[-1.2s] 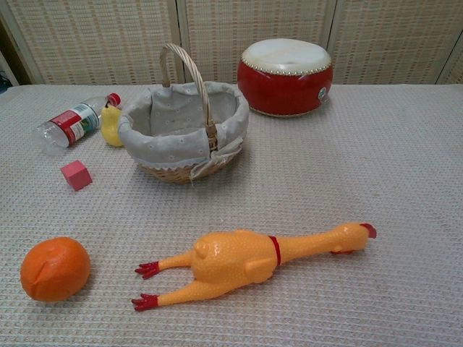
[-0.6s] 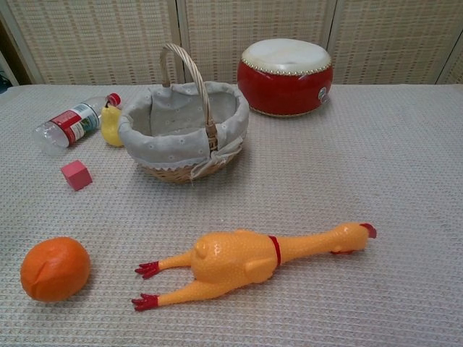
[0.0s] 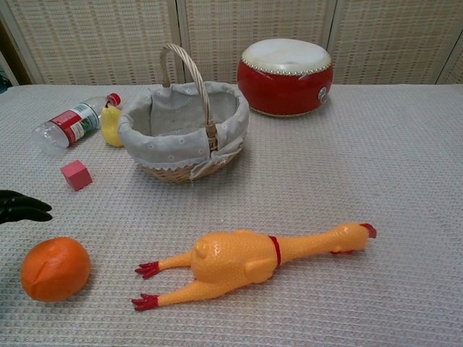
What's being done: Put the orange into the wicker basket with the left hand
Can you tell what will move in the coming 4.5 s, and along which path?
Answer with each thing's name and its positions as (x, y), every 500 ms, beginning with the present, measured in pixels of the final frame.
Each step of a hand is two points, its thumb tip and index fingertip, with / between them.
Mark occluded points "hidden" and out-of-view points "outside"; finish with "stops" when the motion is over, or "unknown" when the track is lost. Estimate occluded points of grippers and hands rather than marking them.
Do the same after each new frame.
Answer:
orange: (55, 269) (55, 269) (58, 273) (57, 274) (57, 272) (70, 218) (124, 139) (182, 109) (184, 102) (184, 124)
left robot hand: (0, 296)/(51, 218) (0, 307)/(77, 233) (8, 316)/(92, 243) (28, 314)/(105, 248) (41, 303)/(103, 253) (62, 249)/(112, 203) (120, 168)/(164, 123) (180, 133)/(213, 99) (182, 120)/(212, 82) (136, 116)/(167, 65)

